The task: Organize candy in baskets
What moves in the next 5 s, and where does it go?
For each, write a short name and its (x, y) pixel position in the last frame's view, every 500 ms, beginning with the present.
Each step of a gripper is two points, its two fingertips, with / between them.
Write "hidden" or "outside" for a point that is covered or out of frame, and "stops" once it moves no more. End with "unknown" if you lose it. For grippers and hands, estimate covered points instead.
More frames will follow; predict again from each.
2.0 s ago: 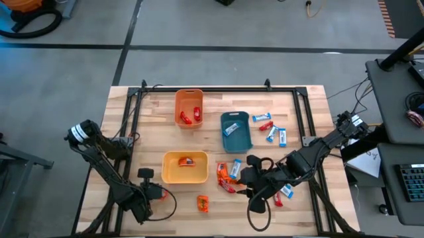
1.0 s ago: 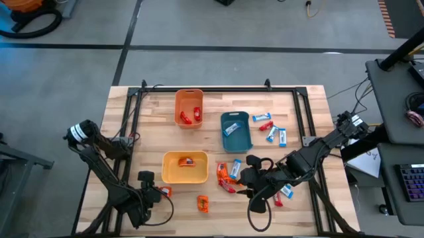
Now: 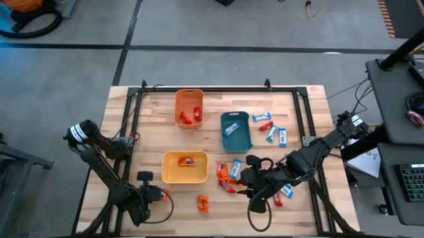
orange square candy packet: (164, 194) (172, 192) (180, 184) (187, 171) (187, 170) (182, 175) stops
robot's left gripper: (153, 193)/(153, 193) (160, 202)/(160, 202) (174, 184)/(174, 184) (178, 168)/(178, 168) (179, 166)/(179, 169) (178, 170)/(178, 175) (183, 180)/(182, 184) (181, 164)/(181, 169) (181, 161)/(181, 165) stops
robot's right gripper: (238, 192)/(238, 184) (238, 192)/(238, 184) (238, 192)/(238, 184) (238, 192)/(238, 184) (237, 191)/(239, 184) (254, 180)/(257, 174) (260, 179)/(263, 175) (269, 173)/(274, 168) (275, 172)/(281, 167) (273, 174)/(277, 170) (273, 173)/(274, 172)

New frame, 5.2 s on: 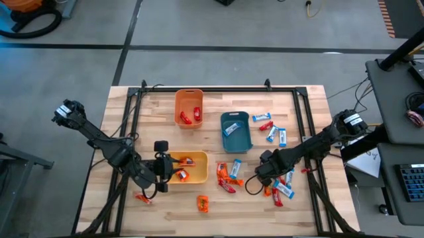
red and white candy bar: (282, 177) hidden hidden (236, 143) (217, 120) (205, 110) (196, 115) (195, 116) stops
robot's left gripper: (183, 162)/(183, 167) (183, 162)/(183, 167) (183, 162)/(183, 167) (183, 162)/(183, 167) (176, 159)/(177, 164) (168, 167)/(169, 171) (168, 167)/(168, 172) (167, 169)/(168, 173) (167, 169)/(167, 173) (165, 172)/(166, 176) (149, 192)/(149, 196)
robot's right gripper: (273, 172)/(274, 172) (266, 170)/(266, 169) (254, 157)/(254, 156) (231, 136)/(231, 136) (215, 113)/(216, 113) (204, 104)/(204, 104) (192, 105)/(193, 104) (188, 107)/(189, 107) (189, 108)/(191, 105) (189, 110)/(194, 103) (200, 122)/(203, 114)

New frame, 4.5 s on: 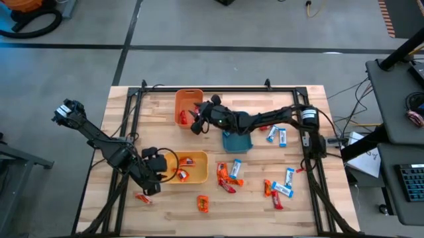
robot's left gripper: (165, 172)/(166, 176) (149, 192)/(149, 196) (144, 201)/(143, 206) (146, 197)/(146, 205) (146, 195)/(146, 203) (146, 200)/(146, 206) (148, 192)/(146, 202) (148, 191)/(147, 201) (147, 192)/(147, 201) (147, 194)/(147, 201) (146, 196)/(146, 201)
robot's right gripper: (189, 110)/(194, 103) (200, 122)/(203, 114) (215, 145)/(217, 136) (218, 152)/(220, 143) stops

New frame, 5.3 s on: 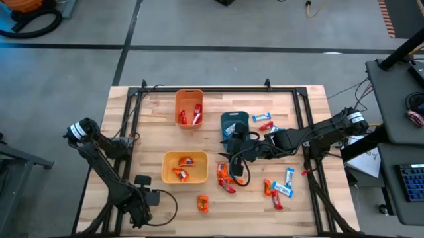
robot's left gripper: (147, 198)/(146, 203) (167, 188)/(166, 194) (185, 163)/(185, 169) (188, 163)/(188, 168) (189, 163)/(189, 169) (192, 165)/(191, 173) (193, 172)/(191, 180) (186, 156)/(186, 163) (184, 148)/(185, 155) stops
robot's right gripper: (219, 153)/(221, 144) (220, 153)/(221, 144) (221, 158)/(223, 149) (226, 160)/(227, 151) (226, 160)/(228, 151) (233, 158)/(235, 150) (249, 148)/(253, 141) (258, 134)/(263, 128) (269, 123)/(275, 118) (277, 132)/(283, 129) (280, 139)/(286, 136)

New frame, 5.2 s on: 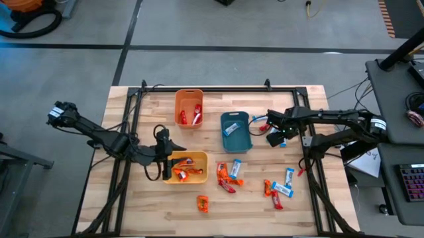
blue and white candy bar: (282, 137) (281, 137) (280, 137) (278, 137) (275, 137) (274, 137) (274, 137) (274, 136) (272, 132) (257, 122) (240, 125)
blue and white candy bar: (272, 134) (271, 134) (269, 134) (267, 134) (263, 132) stops
robot's right gripper: (280, 140)/(286, 137) (280, 139)/(287, 136) (280, 138)/(283, 137) (279, 137)/(280, 137) (276, 135)/(278, 134) (268, 132)/(275, 128) (268, 134)/(274, 129) (270, 132)/(272, 130) (269, 130)/(271, 129) (251, 120)/(253, 118) (233, 123)/(234, 120)

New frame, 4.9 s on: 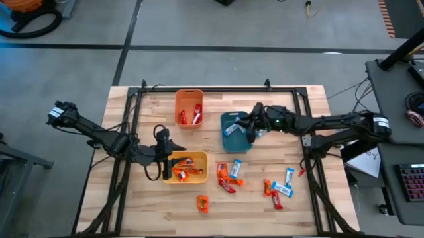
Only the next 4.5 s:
blue and white candy bar: (241, 125) (237, 126) (233, 128) stops
blue and white candy bar: (231, 129) (230, 133) (229, 137) stops
robot's right gripper: (235, 121)/(236, 119) (231, 126)/(232, 124) (231, 128)/(233, 122) (232, 139)/(232, 132) (237, 165)/(235, 157) (242, 176)/(241, 166) (247, 178)/(247, 169) (239, 188)/(239, 180) (238, 189)/(238, 180) (239, 185)/(239, 183)

